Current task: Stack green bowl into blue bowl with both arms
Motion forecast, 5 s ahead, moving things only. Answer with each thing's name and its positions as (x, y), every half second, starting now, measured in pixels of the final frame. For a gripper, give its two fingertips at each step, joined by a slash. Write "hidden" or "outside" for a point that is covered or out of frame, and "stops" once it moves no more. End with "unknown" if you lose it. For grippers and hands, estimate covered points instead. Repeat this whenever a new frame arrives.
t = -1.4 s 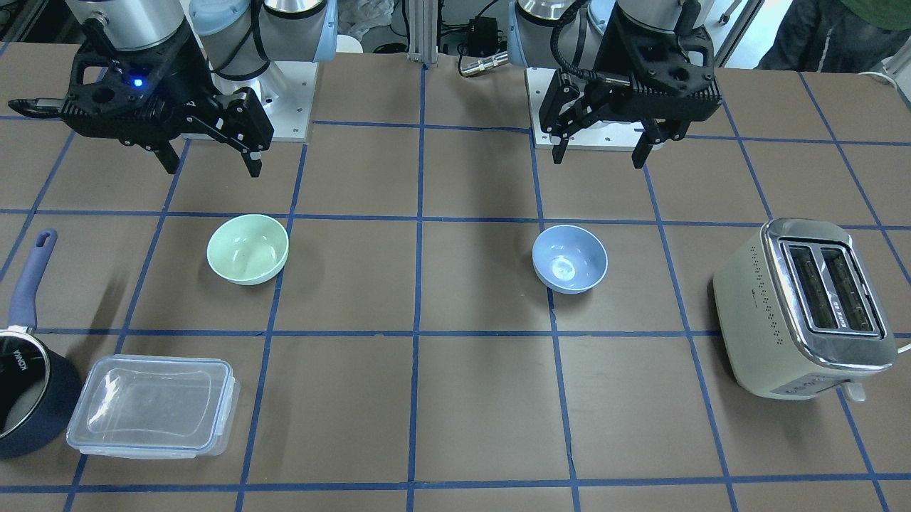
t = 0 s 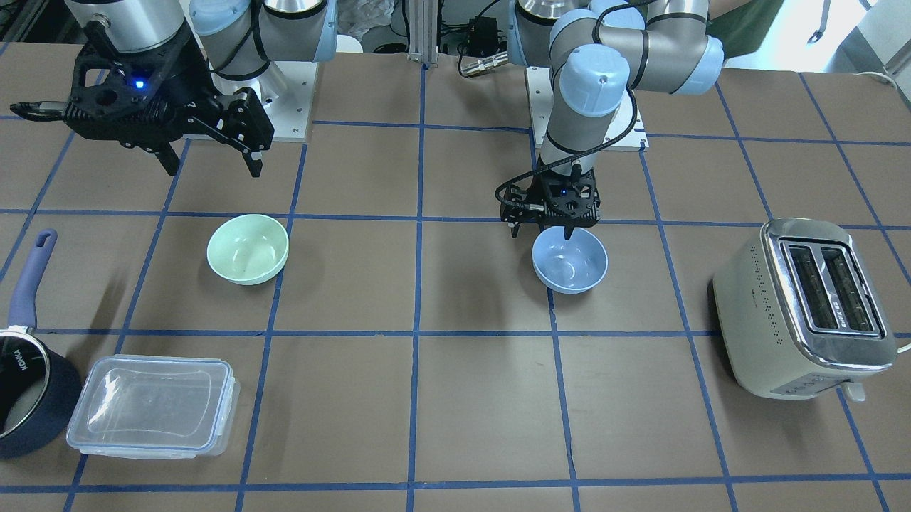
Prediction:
green bowl: (248, 249) (248, 249) (248, 249) (248, 249) (248, 249) (248, 248) (248, 248) (258, 264) (336, 273) (377, 287) (405, 303)
blue bowl: (569, 259) (561, 258) (552, 257) (517, 270) (457, 296) (429, 309) (422, 313) stops
robot's left gripper: (563, 242)/(515, 239) (549, 254)/(510, 252) (527, 265)/(521, 265) (479, 278)/(476, 278) (406, 315)/(403, 316) (407, 322)/(383, 326) (502, 297)/(439, 293) (650, 214)/(584, 209) (694, 173)/(625, 171) (700, 175)/(631, 175) (705, 171)/(635, 171)
robot's right gripper: (255, 172)/(181, 171) (256, 173)/(181, 171) (215, 191)/(142, 189) (182, 204)/(116, 206) (213, 222)/(157, 223) (233, 242)/(187, 243) (222, 246)/(208, 246) (218, 263)/(216, 263) (288, 271)/(286, 271) (371, 284)/(369, 284) (380, 301)/(377, 301)

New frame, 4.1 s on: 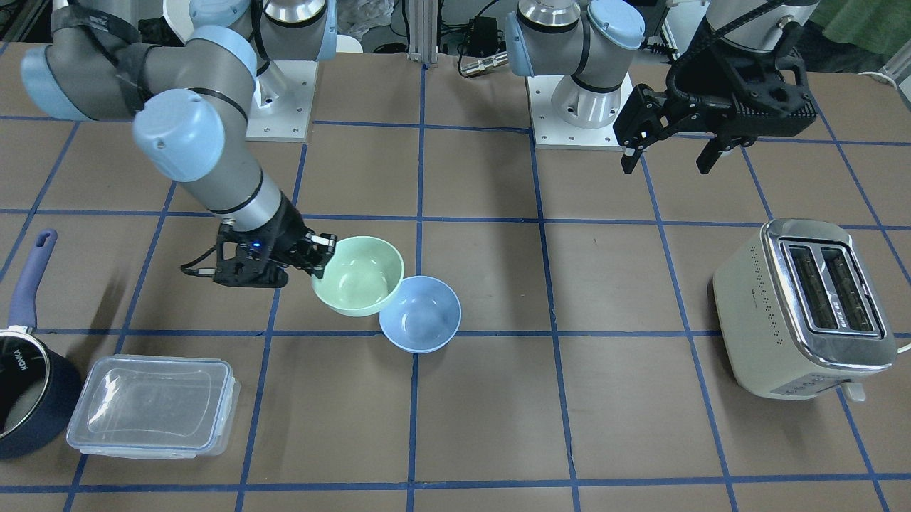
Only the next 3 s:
green bowl: (357, 276) (385, 291) (413, 307) stops
robot's right gripper: (318, 272)/(315, 272) (377, 290)/(374, 290) (380, 304)/(377, 304) (374, 290)/(330, 288) (282, 221)/(224, 218) (237, 178)/(179, 176) (242, 175)/(168, 174)

